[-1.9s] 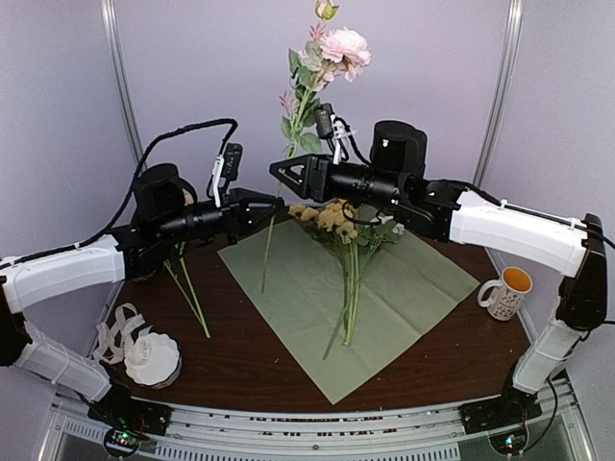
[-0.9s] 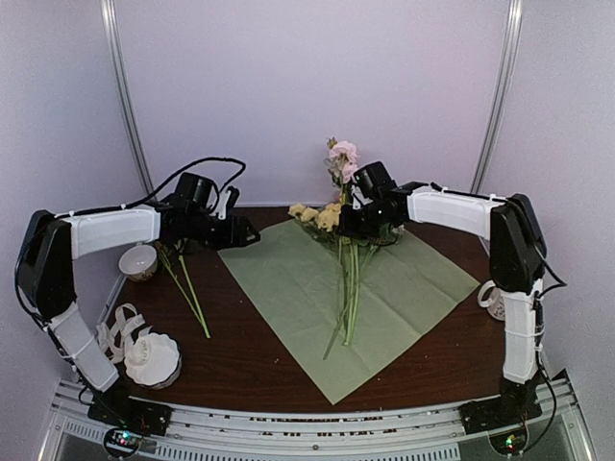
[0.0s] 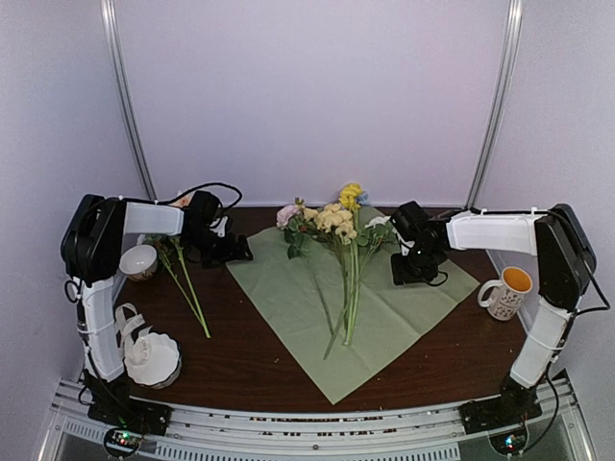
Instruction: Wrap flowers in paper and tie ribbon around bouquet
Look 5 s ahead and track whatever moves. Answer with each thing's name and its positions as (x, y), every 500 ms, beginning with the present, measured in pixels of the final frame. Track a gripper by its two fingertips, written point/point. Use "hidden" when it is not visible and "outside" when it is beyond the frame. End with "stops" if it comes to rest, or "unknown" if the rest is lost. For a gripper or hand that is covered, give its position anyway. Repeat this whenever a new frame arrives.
pink rose stem: (300, 244) (300, 244) (294, 248) (288, 252) (285, 254) (285, 254) (285, 254) (285, 254) (285, 254) (293, 253) (296, 253)
pale yellow flower cluster: (337, 245) (337, 245) (333, 247) (326, 250) (321, 252) (318, 252) (317, 252) (318, 251) stops
bright yellow flower stem: (354, 252) (354, 252) (349, 254) (342, 258) stops
small white rose stem: (370, 255) (370, 255) (366, 256) (357, 260) (351, 261) (346, 253) (334, 231) (347, 245) (352, 250) stops
robot's left gripper: (225, 265)/(252, 259) (245, 264)/(266, 256) (258, 270)/(258, 270) (245, 277)/(245, 277) stops
robot's right gripper: (396, 280)/(412, 279) (379, 294)/(394, 294) (376, 293)/(391, 294) (360, 300)/(376, 299) (343, 277)/(357, 279) (352, 272)/(352, 272) (334, 229)/(335, 229) (328, 244)/(340, 244) (276, 276)/(286, 272) (299, 284)/(307, 281) (308, 271)/(316, 271)

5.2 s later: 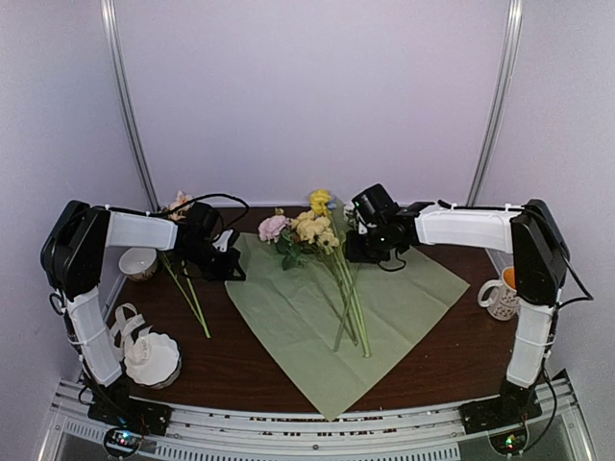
green wrapping paper: (338, 301) (338, 301) (338, 301) (338, 301) (337, 301) (333, 300) (329, 299) stops
robot's left gripper: (244, 278)/(244, 278) (244, 278)/(244, 278) (244, 278)/(244, 278) (236, 279)/(248, 277) (246, 243)/(263, 253) (283, 327)/(282, 360) (294, 360)/(281, 391) (294, 358)/(282, 389) (278, 262)/(289, 289) (167, 246)/(189, 241) (167, 275)/(181, 270)
robot's right gripper: (345, 257)/(354, 257) (352, 294)/(361, 293) (348, 294)/(357, 293) (340, 305)/(350, 300) (370, 333)/(382, 328) (399, 358)/(415, 353) (368, 358)/(383, 357) (362, 353)/(378, 352) (362, 309)/(378, 306) (374, 307)/(390, 301) (378, 308)/(393, 301)

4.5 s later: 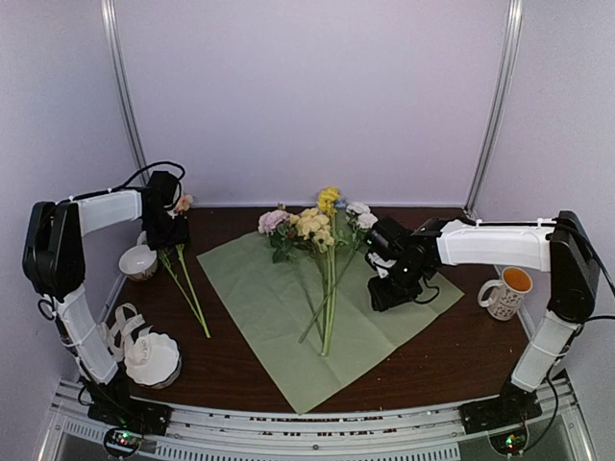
large white rose stem: (166, 259) (166, 259) (165, 259) (170, 233) (215, 110) (290, 104) (336, 123) (332, 188) (337, 250) (349, 252) (349, 253)
peach flower stem: (182, 250) (182, 250) (182, 250) (184, 250) (184, 250) (184, 250) (184, 250) (184, 250) (184, 250) (185, 249) (209, 203)
robot's left gripper: (167, 246)/(189, 241) (167, 275)/(181, 270) (176, 284)/(179, 282) (171, 268)/(172, 267) (218, 152)/(220, 152) (309, 180)/(310, 181) (317, 183)/(319, 185) (241, 191)/(265, 191) (181, 260)/(204, 254) (185, 270)/(196, 266) (184, 263)/(184, 263)
robot's right gripper: (374, 307)/(390, 301) (378, 308)/(393, 301) (380, 306)/(395, 299) (381, 304)/(397, 297) (365, 259)/(380, 255) (312, 159)/(321, 162) (313, 155)/(313, 155) (322, 222)/(323, 223) (333, 250)/(344, 252) (342, 244)/(355, 246) (347, 242)/(360, 244)

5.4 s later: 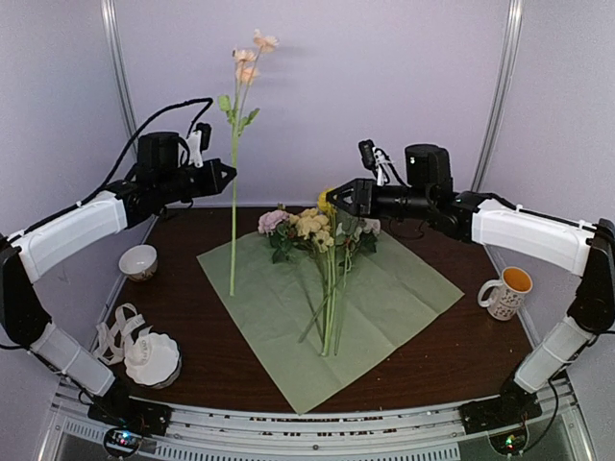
peach flower stem: (238, 134) (317, 111) (325, 119) (331, 142) (328, 190) (330, 227) (336, 241) stops
robot's left gripper: (233, 173)/(233, 173) (304, 172)/(305, 172) (309, 180)/(310, 181) (306, 183)/(316, 197) (243, 205)/(265, 205) (232, 255)/(253, 255) (236, 258)/(252, 258) (270, 258)/(283, 261) (293, 257)/(305, 262) (267, 244)/(283, 256) (237, 232)/(256, 250)
robot's right gripper: (327, 198)/(336, 200) (308, 169)/(315, 172) (311, 167)/(312, 167) (316, 170)/(317, 171) (323, 241)/(324, 241) (328, 243)/(337, 243) (347, 240)/(359, 239) (365, 267)/(376, 265) (347, 262)/(358, 261) (366, 257)/(378, 255) (292, 371)/(301, 343)

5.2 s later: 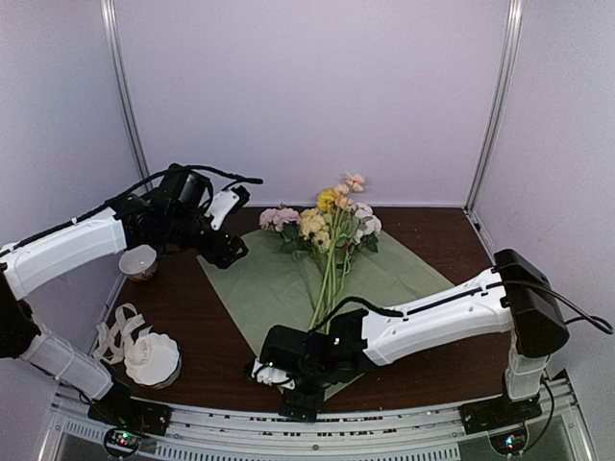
robot's left gripper: (222, 232)/(246, 251) (213, 236)/(238, 254) (215, 235)/(239, 253) (216, 236)/(240, 254) (219, 237)/(241, 253) (242, 278)/(245, 304) (280, 347)/(270, 373) (288, 356)/(282, 372) (288, 362)/(288, 362) (284, 355)/(284, 355) (284, 356)/(284, 356)
robot's right gripper: (287, 412)/(296, 371) (300, 399)/(308, 375) (298, 406)/(308, 373) (299, 408)/(306, 377) (306, 386)/(308, 377) (310, 379)/(310, 379) (309, 379)/(309, 378) (310, 375)/(310, 374) (319, 368)/(329, 361) (333, 360)/(343, 351) (335, 370)/(344, 362)

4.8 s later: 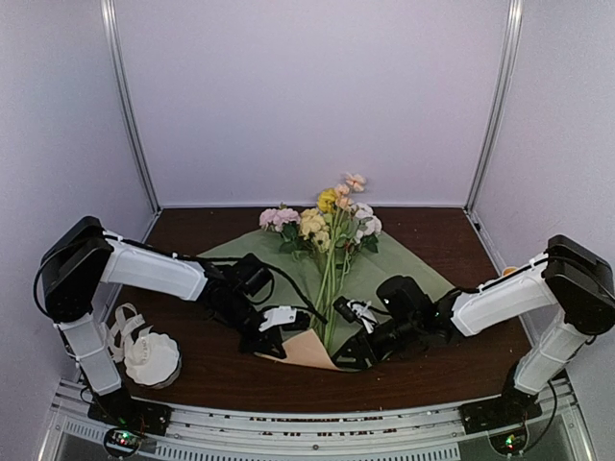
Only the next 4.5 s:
robot's left gripper: (284, 356)/(284, 356) (285, 354)/(285, 354) (285, 354)/(285, 354) (287, 344)/(287, 344) (290, 335)/(290, 336) (285, 336)/(286, 337) (284, 339)/(284, 339) (284, 335)/(284, 336) (251, 307)/(258, 320) (283, 319)/(288, 328)
robot's right gripper: (330, 363)/(340, 355) (333, 377)/(340, 364) (336, 370)/(336, 370) (337, 349)/(337, 349) (344, 340)/(344, 340) (344, 341)/(351, 339) (344, 352)/(349, 350) (349, 353)/(349, 353) stops

